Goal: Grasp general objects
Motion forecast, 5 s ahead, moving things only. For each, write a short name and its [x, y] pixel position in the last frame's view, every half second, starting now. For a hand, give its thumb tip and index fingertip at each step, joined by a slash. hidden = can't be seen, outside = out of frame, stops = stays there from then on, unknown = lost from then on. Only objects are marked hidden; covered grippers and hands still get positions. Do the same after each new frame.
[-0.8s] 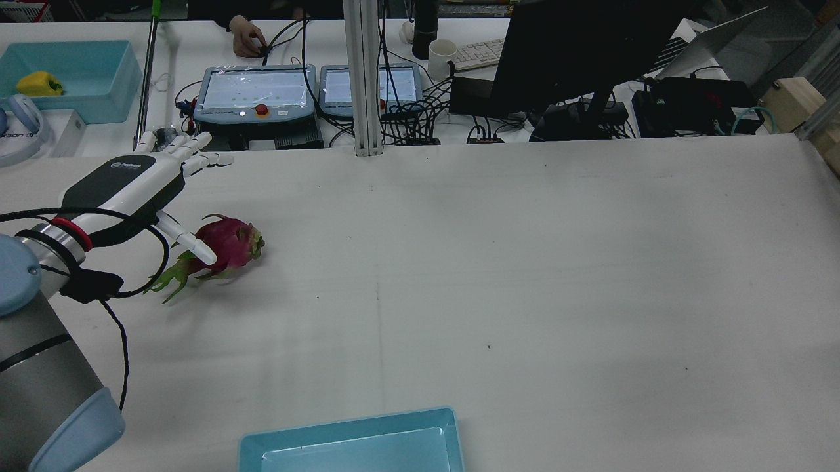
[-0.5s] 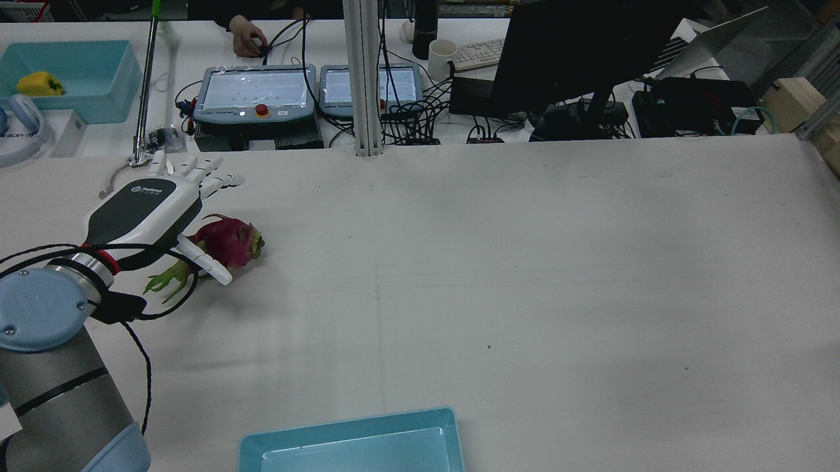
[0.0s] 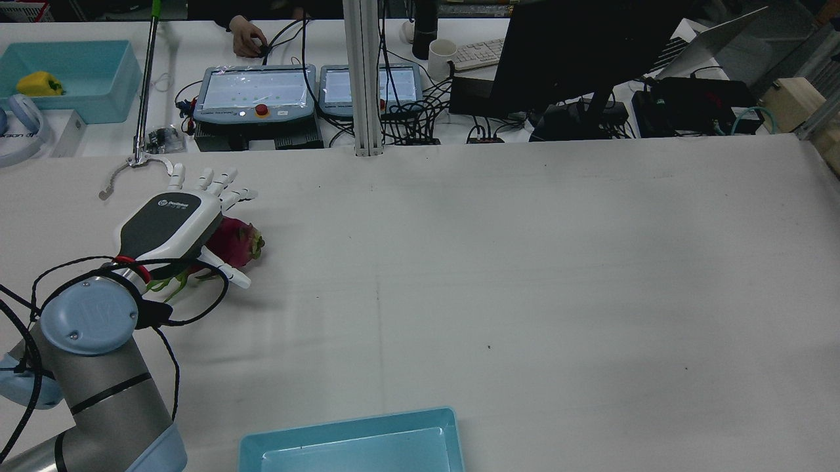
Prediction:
pink dragon fruit: [220, 248] [220, 248] [221, 248] [222, 248] [225, 246] [228, 244] [257, 270] [292, 302] [323, 341] [348, 395] [372, 449]
white robot hand: [248, 285]/[255, 194] [236, 272]/[243, 185] [230, 269]/[237, 183] [231, 273]/[232, 191] [232, 274]/[225, 191] [233, 275]/[219, 190] [262, 304]/[257, 213] [295, 339]/[304, 241] [321, 377]/[345, 277] [330, 422]/[374, 327] [340, 466]/[403, 377]

